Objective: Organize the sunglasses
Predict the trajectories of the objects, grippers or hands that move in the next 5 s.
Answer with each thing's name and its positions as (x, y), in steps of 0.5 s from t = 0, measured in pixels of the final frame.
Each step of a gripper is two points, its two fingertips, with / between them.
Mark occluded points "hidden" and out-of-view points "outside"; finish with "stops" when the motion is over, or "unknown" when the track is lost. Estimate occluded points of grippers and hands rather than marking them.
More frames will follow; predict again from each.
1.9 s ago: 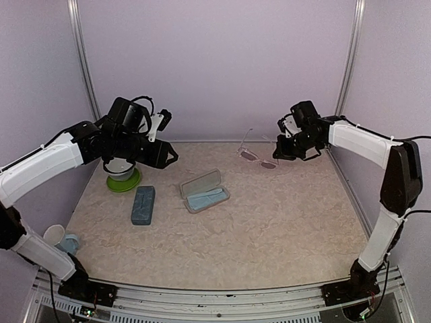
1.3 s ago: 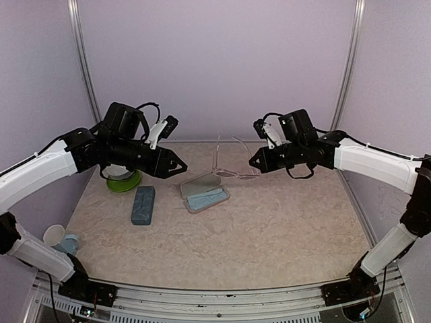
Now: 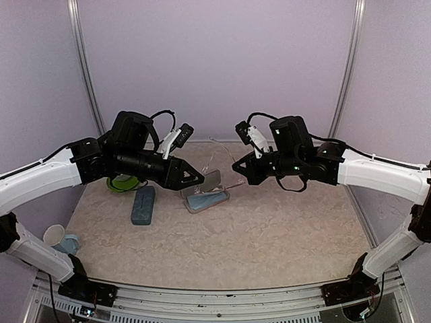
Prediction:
pink clear-framed sunglasses: (219, 182) (220, 184) (221, 183) (220, 174) (210, 162) (199, 161) (190, 162) (186, 164) (187, 167) (191, 176) (192, 176)
robot's left gripper: (196, 177)/(203, 180) (201, 182)/(208, 185) (193, 168)/(203, 171) (140, 144)/(158, 141) (153, 152)/(161, 155) (168, 161)/(177, 163) (171, 161)/(180, 158) (172, 164)/(179, 162) stops
robot's right gripper: (233, 167)/(233, 167) (232, 164)/(232, 164) (233, 162)/(233, 162) (238, 156)/(238, 156) (229, 148)/(229, 148) (217, 151)/(217, 151) (209, 149)/(209, 149) (207, 152)/(207, 152) (200, 153)/(210, 153) (214, 148)/(225, 149) (236, 170)/(240, 171)

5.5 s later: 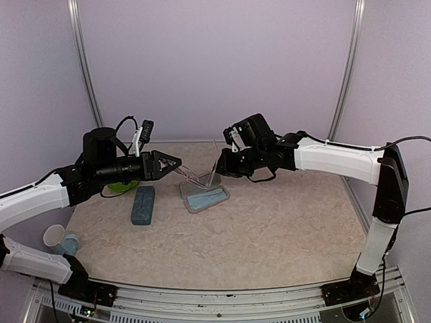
pink clear-framed sunglasses: (193, 176) (191, 174) (189, 178) (190, 179) (193, 180) (197, 181) (202, 183) (204, 185) (206, 186) (209, 184) (221, 178)
robot's left gripper: (173, 163)/(180, 162) (175, 165)/(183, 163) (175, 165)/(183, 163) (176, 164)/(183, 163) (180, 163)/(185, 164) (185, 162)/(186, 164) (190, 163)/(191, 165) (193, 165)/(193, 166) (193, 164)/(194, 166) (167, 146)/(175, 146) (144, 153)/(163, 151)
robot's right gripper: (213, 170)/(217, 170) (200, 170)/(203, 170) (189, 174)/(192, 174) (193, 177)/(197, 177) (222, 165)/(227, 166) (214, 170)/(216, 172) (202, 178)/(203, 178) (202, 182)/(203, 182) (202, 183)/(202, 183) (209, 184)/(210, 185) (225, 173)/(227, 174)

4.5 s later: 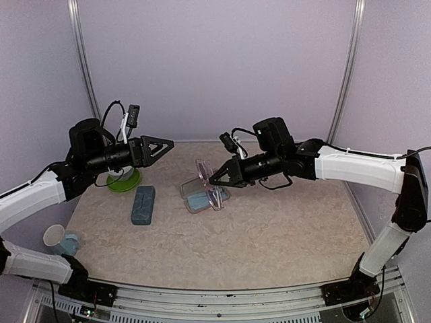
pink clear-framed sunglasses: (209, 184) (222, 177) (218, 190) (208, 189) (205, 191) (205, 196) stops
robot's left gripper: (162, 144)/(173, 144) (142, 153)/(161, 151) (128, 160)/(148, 156) (119, 169)/(139, 164) (117, 171)/(138, 167) (120, 173)/(141, 171) (121, 174)/(143, 173) (122, 173)/(144, 171) (137, 165)/(158, 164) (156, 163)/(174, 163) (173, 172)/(189, 173)
robot's right gripper: (210, 182)/(212, 182) (225, 173)/(227, 175) (224, 184)/(225, 186) (213, 183)/(213, 185) (210, 184)/(211, 186) (210, 191)/(211, 193) (209, 191)/(210, 195) (208, 188)/(212, 197) (225, 188)/(230, 196) (226, 209)/(226, 209) (217, 207)/(217, 207)

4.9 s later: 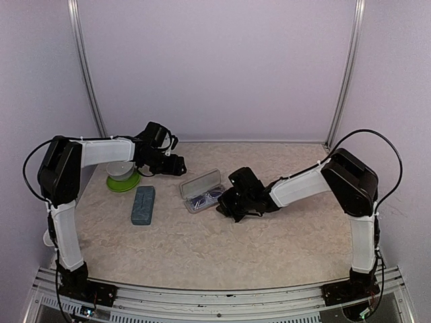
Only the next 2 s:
robot's left gripper: (169, 171)/(186, 172) (180, 174)/(197, 178) (187, 179)/(204, 185) (188, 188)/(205, 194) (167, 159)/(191, 163)
robot's right gripper: (218, 208)/(218, 208) (215, 205)/(215, 205) (214, 204)/(214, 204) (214, 201)/(216, 204) (229, 161)/(246, 171)

